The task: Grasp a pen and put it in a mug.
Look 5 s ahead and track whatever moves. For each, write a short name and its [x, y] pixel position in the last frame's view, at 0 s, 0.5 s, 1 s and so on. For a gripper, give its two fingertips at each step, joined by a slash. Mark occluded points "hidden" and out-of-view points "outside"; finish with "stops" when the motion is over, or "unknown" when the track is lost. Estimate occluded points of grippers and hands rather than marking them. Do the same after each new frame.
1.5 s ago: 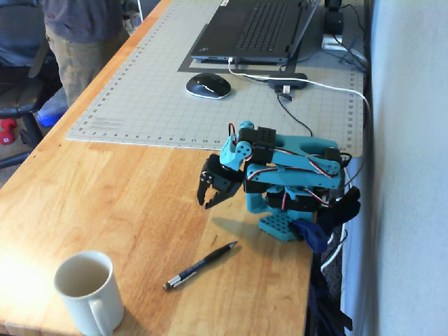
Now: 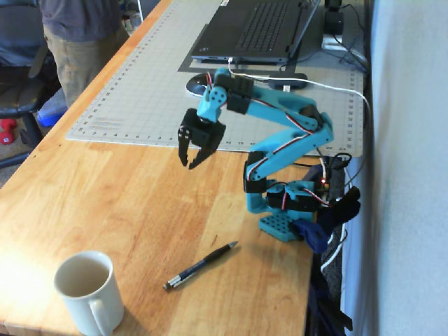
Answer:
black and blue pen: [200, 266] [200, 266] [200, 266] [200, 266] [200, 266] [200, 265] [193, 258] [184, 249] [119, 212] [78, 192] [76, 223]
gripper: [187, 169]/[186, 168] [187, 160]/[185, 160] [190, 205]/[187, 197] [194, 240]/[183, 218] [204, 268]/[191, 246] [203, 274]/[190, 253] [197, 279]/[194, 275] [182, 265]/[179, 261] [110, 219]/[107, 213] [66, 170]/[64, 164] [69, 242]/[66, 235]

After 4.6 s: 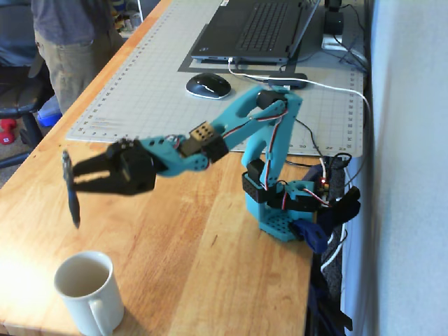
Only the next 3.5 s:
black and blue pen: [71, 189] [77, 232] [82, 275] [85, 300] stops
gripper: [65, 187]/[63, 180] [71, 249]/[67, 243] [82, 262]/[73, 247] [102, 226]/[102, 226] [154, 189]/[154, 189] [189, 198]/[189, 198] [194, 209]/[194, 209] [201, 211]/[201, 211]

